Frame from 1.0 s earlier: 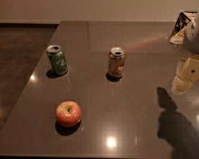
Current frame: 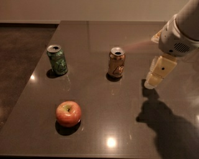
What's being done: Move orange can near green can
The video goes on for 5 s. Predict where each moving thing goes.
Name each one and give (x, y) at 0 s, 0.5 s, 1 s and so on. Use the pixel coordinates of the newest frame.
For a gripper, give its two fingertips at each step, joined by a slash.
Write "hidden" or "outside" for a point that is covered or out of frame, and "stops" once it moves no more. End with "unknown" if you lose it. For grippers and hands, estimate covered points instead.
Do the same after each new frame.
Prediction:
orange soda can: (117, 63) (117, 63) (117, 63) (116, 63) (113, 64) (110, 61) (99, 59) (87, 59) (77, 61) (74, 62) (72, 63)
robot gripper: (149, 86)/(153, 39) (129, 83)/(136, 42) (118, 80)/(126, 44) (110, 76)/(118, 47) (107, 68)/(111, 52) (103, 64)/(107, 52) (93, 61)/(96, 49) (80, 60)/(84, 48) (71, 62)/(74, 50) (67, 63)/(71, 51) (65, 68)/(71, 48)

